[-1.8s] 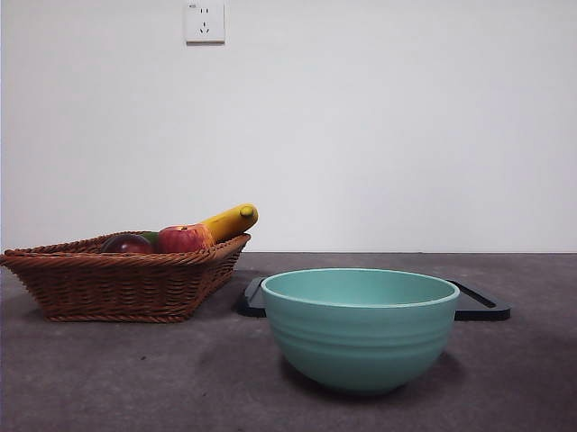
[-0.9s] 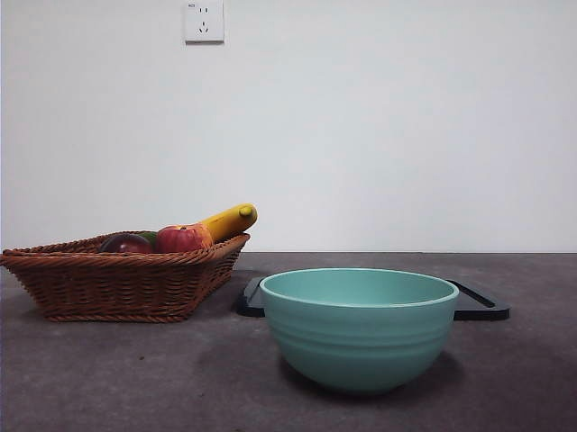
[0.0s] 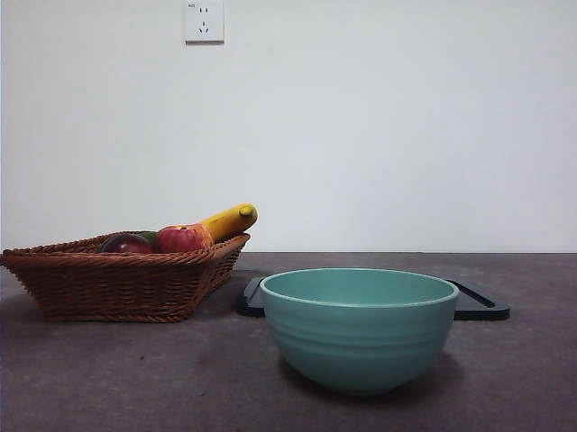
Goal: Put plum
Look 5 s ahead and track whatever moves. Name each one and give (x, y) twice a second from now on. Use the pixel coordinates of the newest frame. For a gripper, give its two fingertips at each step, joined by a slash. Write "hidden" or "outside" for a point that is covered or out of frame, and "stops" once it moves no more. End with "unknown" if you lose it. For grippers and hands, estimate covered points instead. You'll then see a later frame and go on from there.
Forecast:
dark red plum: (126, 257) (126, 257) (126, 257) (126, 257) (126, 257) (126, 257) (126, 257) (126, 257) (134, 193) (214, 130) (314, 202)
left gripper: outside outside outside outside (27, 102)/(88, 68) (70, 182)/(139, 159) (93, 235)/(158, 227) (102, 261)/(155, 259) (111, 201)/(161, 195) (185, 142)/(245, 118) (284, 211)/(349, 198)

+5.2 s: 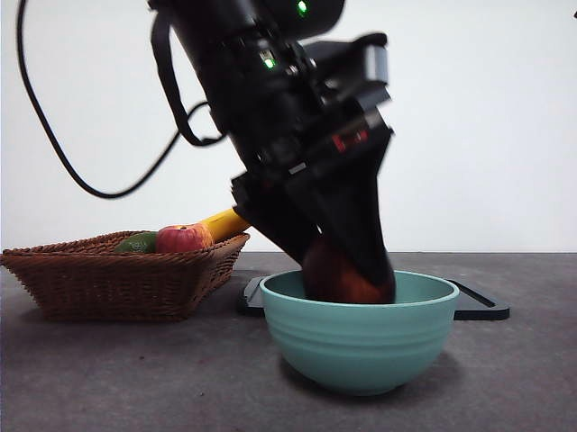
dark red plum: (348, 274) (352, 312) (352, 312) (352, 312) (352, 312) (352, 312) (352, 312) (352, 310) (354, 275) (352, 200) (352, 247)
teal bowl: (359, 329) (359, 329) (359, 329) (359, 329) (359, 329) (359, 329) (359, 329) (359, 328) (360, 292) (352, 215) (353, 259)
left gripper: (321, 277)/(386, 284) (330, 310)/(396, 319) (316, 237)/(384, 261) (224, 66)/(273, 33) (103, 46)/(124, 0) (85, 58)/(99, 0) stops
right gripper: (575, 15)/(575, 58) (575, 15)/(575, 58) (575, 15)/(575, 58) (574, 15)/(575, 58) (574, 18)/(575, 64) (530, 65)/(558, 123) (453, 179)/(505, 225) (407, 307)/(445, 310) (408, 264)/(431, 270) (394, 199)/(406, 205) (386, 244)/(405, 253)

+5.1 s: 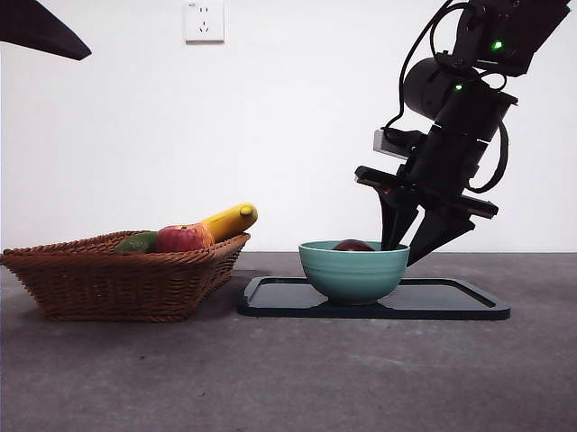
dark red plum: (352, 261) (352, 261) (352, 261) (352, 261) (352, 261) (352, 261) (352, 261) (352, 261) (352, 261) (325, 155) (208, 0)
left gripper: (87, 56)/(101, 0) (88, 56)/(102, 0) (88, 56)/(102, 0) (91, 54)/(105, 0) (143, 45)/(166, 0) (251, 78)/(295, 45) (315, 187)/(370, 166) (327, 246)/(382, 238) (334, 260)/(380, 258) (303, 153)/(351, 153) (183, 0)/(234, 0)
right gripper: (384, 257)/(405, 266) (447, 36)/(475, 47) (521, 9)/(544, 23) (547, 24)/(571, 54) (544, 23)/(568, 53) (540, 20)/(564, 51) (539, 20)/(564, 51) (541, 21)/(566, 52) (545, 23)/(569, 54) stops

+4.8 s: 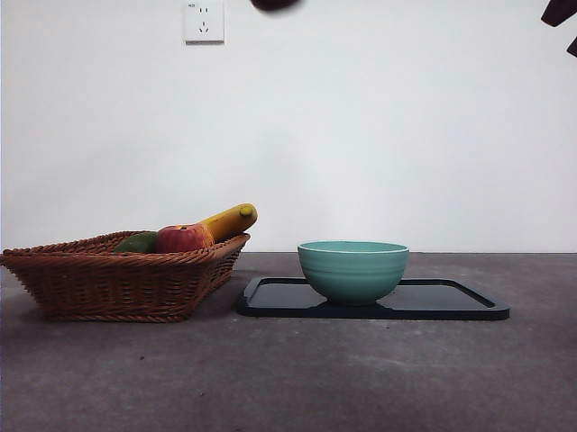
dark red plum: (275, 0) (97, 3) (103, 148) (121, 245) (120, 258) stops
left gripper: (252, 0)/(299, 0) (68, 3)/(125, 3) (76, 144)/(133, 133) (105, 241)/(154, 240) (97, 261)/(151, 260) (96, 167)/(157, 150) (83, 86)/(110, 26) (78, 68)/(96, 0) stops
right gripper: (545, 21)/(570, 51) (546, 17)/(571, 47) (546, 17)/(571, 47) (546, 17)/(571, 47) (546, 17)/(571, 47) (542, 14)/(566, 45) (537, 11)/(561, 41) (530, 10)/(556, 42) (482, 24)/(521, 61) (404, 120)/(445, 140) (386, 228)/(418, 239)

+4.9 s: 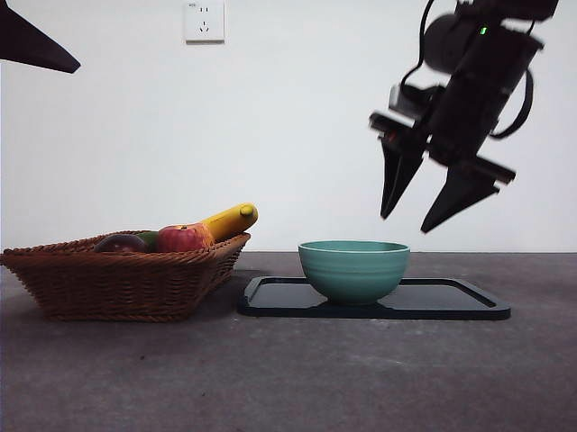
teal bowl: (353, 272) (354, 270) (360, 195) (399, 106) (382, 206) (370, 288) (362, 327) stops
right gripper: (383, 217)/(424, 230) (391, 254)/(404, 259) (400, 179)/(411, 183) (447, 80)/(465, 88) (429, 176)/(446, 181) (417, 260)/(432, 264) (401, 263)/(425, 269) (400, 129)/(435, 149) (423, 2)/(454, 35) outside outside

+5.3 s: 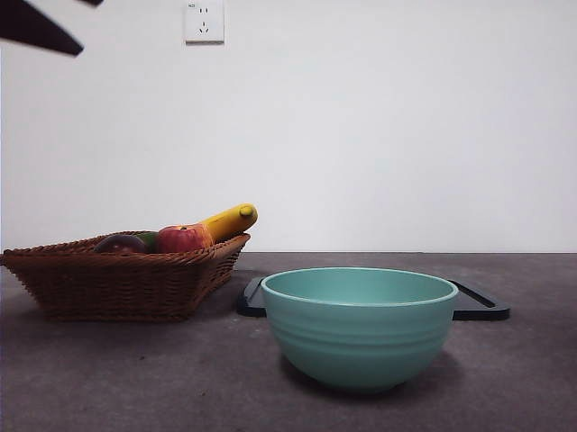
left gripper: (80, 51)/(99, 3) (87, 33)/(93, 23) (87, 33)/(93, 23) (78, 24)/(84, 14) outside outside outside outside outside outside outside

